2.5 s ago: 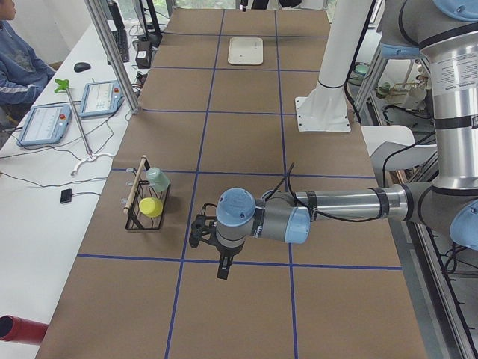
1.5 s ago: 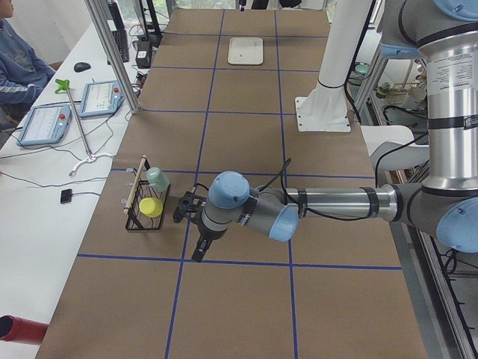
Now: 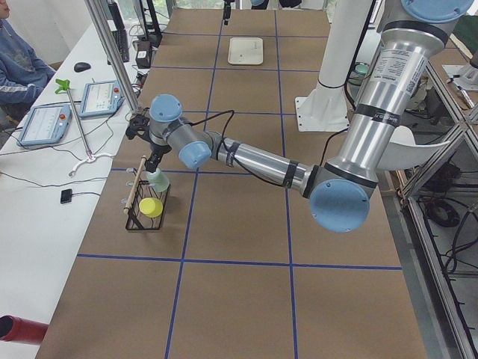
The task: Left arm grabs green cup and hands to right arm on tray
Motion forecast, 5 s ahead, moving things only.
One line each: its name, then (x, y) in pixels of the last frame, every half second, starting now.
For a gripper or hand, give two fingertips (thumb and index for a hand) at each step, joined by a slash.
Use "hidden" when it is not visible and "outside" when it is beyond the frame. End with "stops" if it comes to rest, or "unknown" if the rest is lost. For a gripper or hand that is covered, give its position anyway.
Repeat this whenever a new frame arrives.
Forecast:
pale green cup: (158, 179) (158, 179) (158, 179) (158, 179) (158, 179) (157, 175) (156, 168) (155, 161) (165, 144) (177, 125) (188, 108)
robot's left gripper: (153, 170)/(164, 151) (153, 171)/(163, 154) (152, 180)/(163, 162) (151, 182)/(161, 165) (148, 184)/(159, 168) (147, 185)/(158, 169) (148, 181)/(156, 170) (144, 167)/(153, 155) (158, 145)/(166, 133) (167, 129)/(173, 116) (182, 108)/(186, 95)
robot's right gripper: (226, 27)/(225, 22) (226, 27)/(225, 22) (226, 27)/(225, 22) (226, 27)/(225, 23) (226, 28)/(225, 23) (226, 28)/(225, 23) (226, 28)/(225, 23) (226, 27)/(225, 23) (226, 27)/(225, 23) (222, 30)/(223, 28) (222, 31)/(223, 35)

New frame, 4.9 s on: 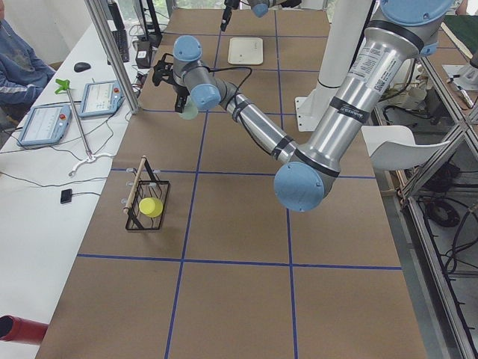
robot's left gripper: (180, 111)/(184, 97) (201, 85)/(203, 70) (219, 64)/(221, 49) (227, 43)/(229, 27) (236, 35)/(238, 18) (243, 32)/(245, 16) (247, 31)/(249, 14) (248, 31)/(250, 14) (249, 31)/(251, 14) (250, 31)/(252, 13) (249, 34)/(252, 10)
robot's right gripper: (222, 31)/(223, 33) (228, 29)/(227, 38) (240, 18)/(236, 34) (252, 10)/(246, 31) (254, 7)/(248, 29) (254, 4)/(248, 26) (254, 4)/(249, 24) (254, 6)/(250, 23) (254, 8)/(251, 21) (253, 13)/(252, 17) (253, 12)/(253, 14)

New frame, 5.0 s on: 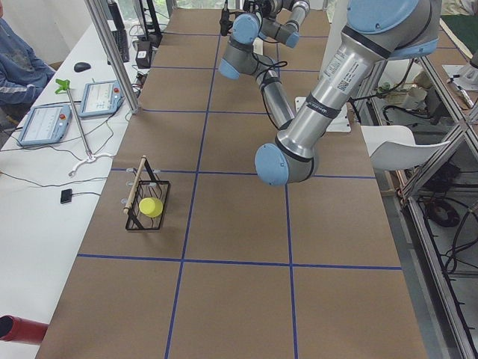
pale green cup: hidden hidden hidden hidden (218, 20) (221, 24) (227, 24) (234, 23) (236, 26) (237, 29) (242, 37)
robot's left gripper: (249, 34)/(252, 10) (249, 35)/(251, 11) (247, 39)/(250, 15) (238, 57)/(240, 35) (223, 90)/(226, 69) (206, 125)/(213, 107) (192, 165)/(203, 149) (201, 202)/(210, 183) (211, 244)/(220, 221) (217, 264)/(227, 240) (219, 266)/(229, 242)
robot's right gripper: (253, 13)/(252, 14) (251, 13)/(251, 14) (233, 22)/(233, 23) (218, 25)/(218, 26) (215, 18)/(215, 18) (218, 24)/(219, 24) (223, 26)/(223, 26) (233, 25)/(233, 25) (235, 26)/(235, 26) (235, 31)/(235, 31) (240, 39)/(240, 39)

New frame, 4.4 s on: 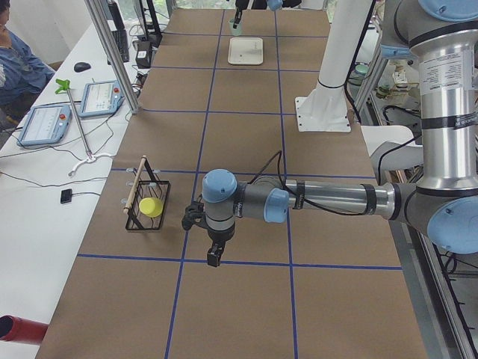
pale green cup: (236, 28) (241, 35) (243, 40) (245, 43) stops
seated person's hand: (4, 30)/(7, 27) (5, 31)/(8, 29) (6, 31)/(10, 30) (8, 31)/(12, 31) (9, 31)/(13, 31) (8, 31)/(12, 31) (7, 31)/(11, 30) (6, 30)/(10, 30) (5, 30)/(9, 29) (21, 38)/(25, 38) (35, 45)/(39, 44)
robot's left gripper: (217, 263)/(227, 239) (219, 266)/(229, 242) (219, 266)/(229, 242) (219, 266)/(229, 242) (220, 266)/(230, 242) (225, 264)/(233, 238) (234, 264)/(238, 235) (239, 271)/(241, 241) (231, 273)/(235, 244) stops
robot's right gripper: (234, 30)/(234, 29) (239, 37)/(239, 37) (243, 45)/(243, 44) (243, 48)/(244, 43) (240, 38)/(241, 30) (238, 21)/(237, 14) (242, 10)/(240, 4) (246, 10)/(244, 4) (249, 6)/outside stops

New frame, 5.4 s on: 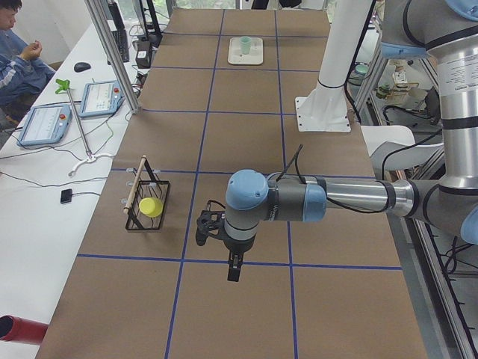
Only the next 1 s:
seated person's hand: (34, 44)/(38, 43) (29, 34)/(32, 31) (24, 24)/(25, 18)

